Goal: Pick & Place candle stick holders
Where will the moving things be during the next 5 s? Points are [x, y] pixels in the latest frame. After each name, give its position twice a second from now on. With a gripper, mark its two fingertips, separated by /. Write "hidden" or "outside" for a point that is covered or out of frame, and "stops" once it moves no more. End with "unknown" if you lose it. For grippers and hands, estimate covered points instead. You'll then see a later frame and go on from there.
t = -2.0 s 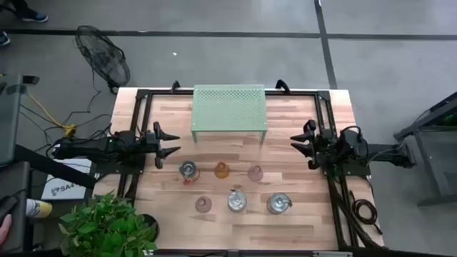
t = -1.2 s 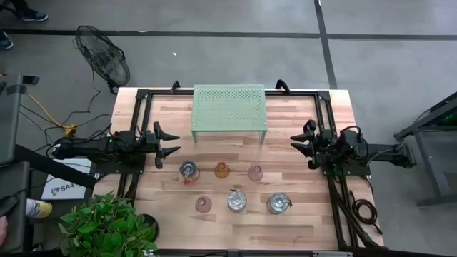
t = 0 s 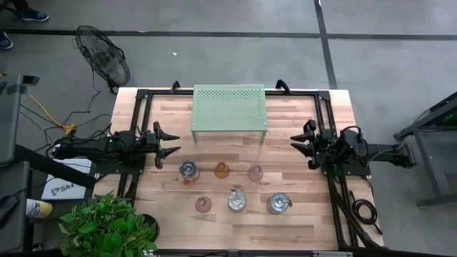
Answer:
robot's right gripper: [291, 144]/[290, 139] [291, 144]/[290, 139] [291, 144]/[290, 139] [290, 143]/[290, 138] [291, 150]/[290, 145] [288, 155]/[286, 150] [276, 150]/[276, 145] [266, 153]/[266, 148] [260, 162]/[259, 157] [260, 168]/[257, 163] [257, 168]/[254, 163]

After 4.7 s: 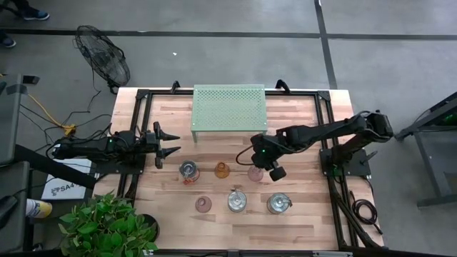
pink glass candlestick holder: [255, 173] [255, 173] [256, 173] [255, 167] [251, 148] [234, 119] [227, 98] [231, 96] [232, 102] [232, 105] [233, 107]
robot's right gripper: [258, 167]/[255, 162] [257, 169]/[254, 164] [256, 169]/[254, 164] [256, 167]/[255, 166] [253, 152]/[253, 151] [242, 118]/[242, 117] [229, 93]/[230, 93] [235, 91]/[235, 91] [236, 99]/[237, 98] stops

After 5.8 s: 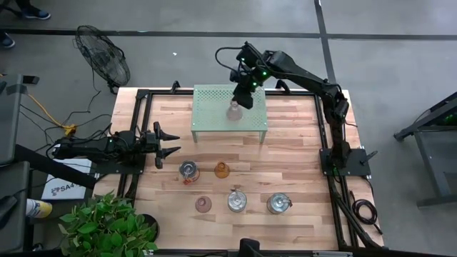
robot's left gripper: [180, 139]/[181, 148] [180, 139]/[181, 148] [180, 139]/[181, 148] [180, 139]/[181, 148] [180, 139]/[180, 147] [182, 129]/[184, 137] [206, 113]/[208, 122] [227, 101]/[230, 109] [228, 99]/[234, 111] [231, 97]/[238, 111] [234, 98]/[240, 112]
robot's right gripper: [232, 100]/[233, 94] [239, 95]/[239, 87] [246, 99]/[247, 92] [263, 120]/[264, 112] [271, 142]/[271, 134] [271, 144]/[271, 137] [271, 143]/[272, 136] [271, 145]/[272, 137] stops

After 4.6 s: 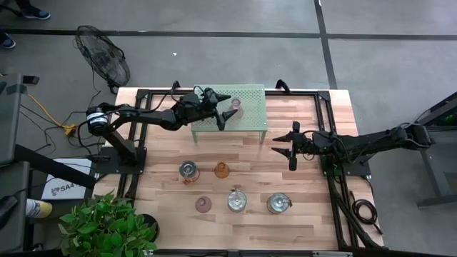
pink glass candlestick holder: [236, 110] [236, 110] [236, 109] [235, 108] [238, 104] [245, 96] [250, 93] stops
robot's left gripper: [232, 97]/[238, 110] [236, 97]/[242, 110] [238, 96]/[244, 108] [239, 98]/[242, 103] [242, 96]/[244, 100] [251, 89]/[254, 94] [254, 85]/[258, 89] stops

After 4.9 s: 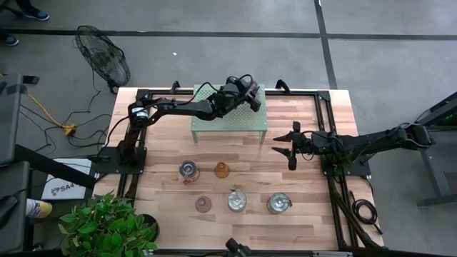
silver metal candlestick holder: [237, 201] [237, 201] [237, 201] [237, 201] [237, 201] [237, 201] [237, 201] [237, 201] [236, 200] [232, 199] [228, 197]
robot's left gripper: [254, 82]/[259, 86] [254, 83]/[259, 87] [252, 80]/[263, 90] [244, 87]/[255, 100] [236, 119]/[241, 136] [237, 162]/[235, 180] [236, 187]/[230, 204] [238, 198]/[231, 211] [239, 202]/[233, 213] [237, 202]/[232, 211] [230, 201]/[226, 211]
robot's right gripper: [271, 148]/[272, 140] [271, 148]/[272, 140] [272, 149]/[273, 141] [272, 150]/[273, 142] [272, 153]/[273, 145] [273, 157]/[273, 149] [273, 159]/[273, 151] stops

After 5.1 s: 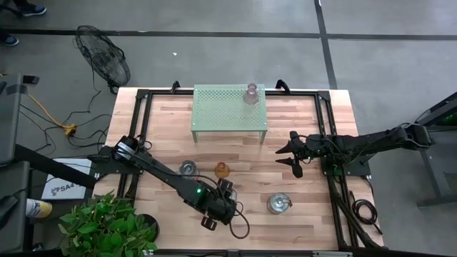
silver metal candlestick holder: [227, 196] [223, 193] [222, 193] [221, 193] [221, 194] [223, 194] [223, 193] [222, 191] [222, 178] hidden hidden
robot's left gripper: [228, 201]/[224, 210] [222, 196]/[219, 206] [221, 197]/[218, 205] [219, 201]/[218, 204] [217, 206]/[217, 206] [221, 203]/[221, 203] [221, 202]/[221, 202] [222, 201]/[222, 201] [221, 187]/[221, 187] [223, 162]/[223, 162] [224, 133]/[224, 133]

